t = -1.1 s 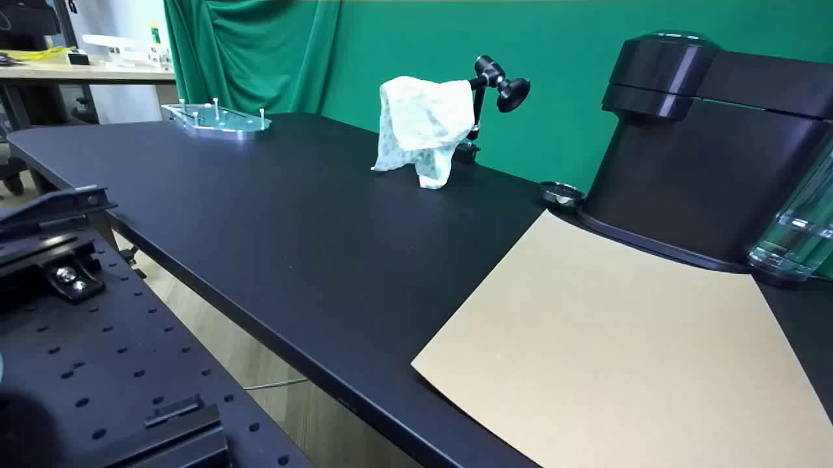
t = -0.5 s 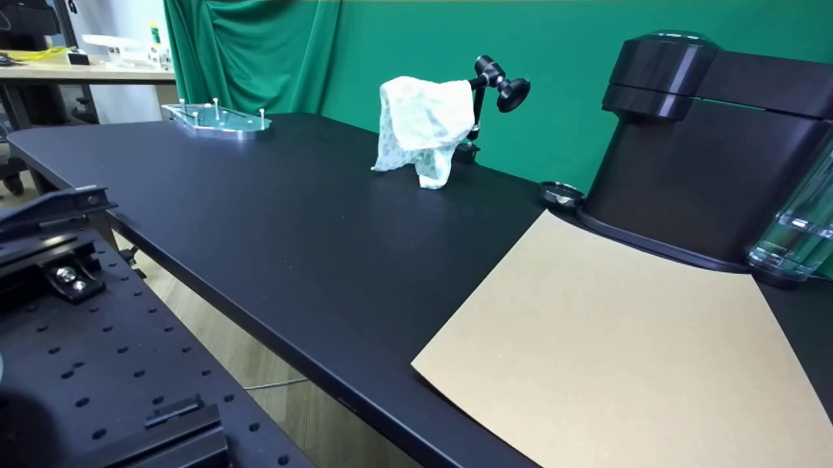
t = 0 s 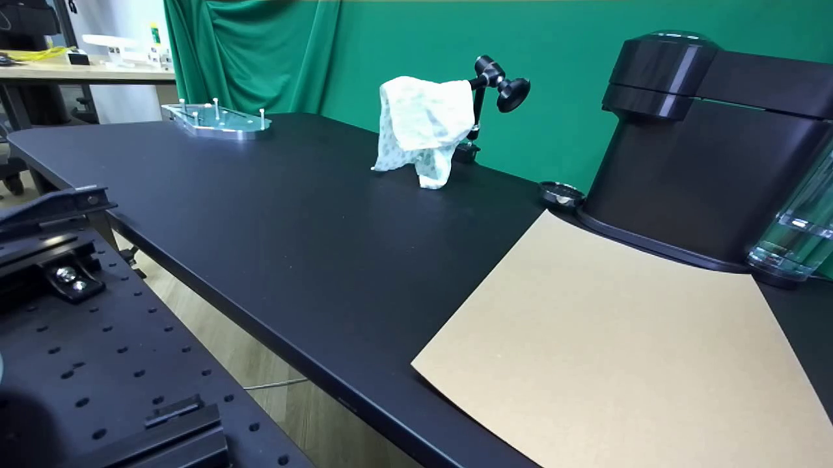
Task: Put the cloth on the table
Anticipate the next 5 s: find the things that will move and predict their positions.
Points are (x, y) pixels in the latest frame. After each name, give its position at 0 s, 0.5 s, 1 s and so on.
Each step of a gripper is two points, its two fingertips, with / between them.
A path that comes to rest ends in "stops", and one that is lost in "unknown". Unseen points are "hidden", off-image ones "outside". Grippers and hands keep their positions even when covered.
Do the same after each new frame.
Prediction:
white patterned cloth: (423, 127) (423, 127) (423, 127) (423, 127) (423, 127) (423, 127) (423, 127) (423, 127) (422, 127) (421, 126) (405, 127)
gripper: outside outside outside outside (463, 7)/outside (462, 57)/(421, 42) (461, 78)/(424, 62) (446, 90)/(421, 78) (429, 93)/(423, 89) (425, 89)/(424, 89) (413, 93)/(412, 93)

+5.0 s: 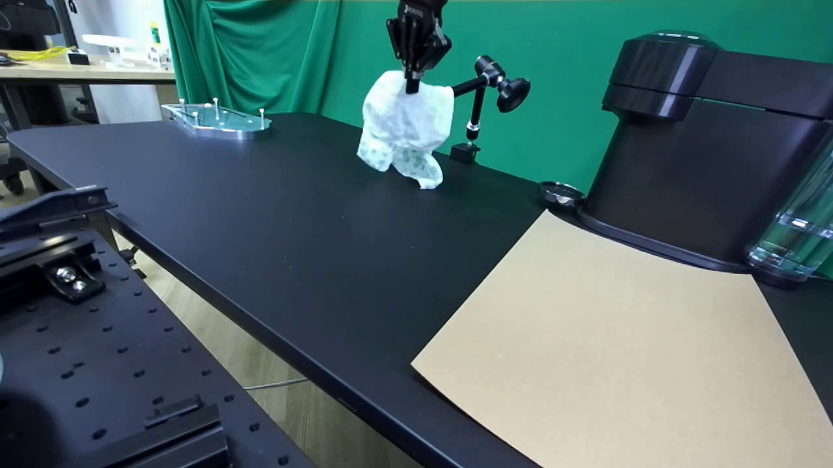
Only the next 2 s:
white patterned cloth: (405, 127) (408, 132) (411, 137) (415, 154) (419, 201)
gripper: (413, 93)/(412, 93) (404, 101)/(403, 100) (418, 116)/(418, 115) (433, 133)/(433, 133) (431, 138)/(427, 133)

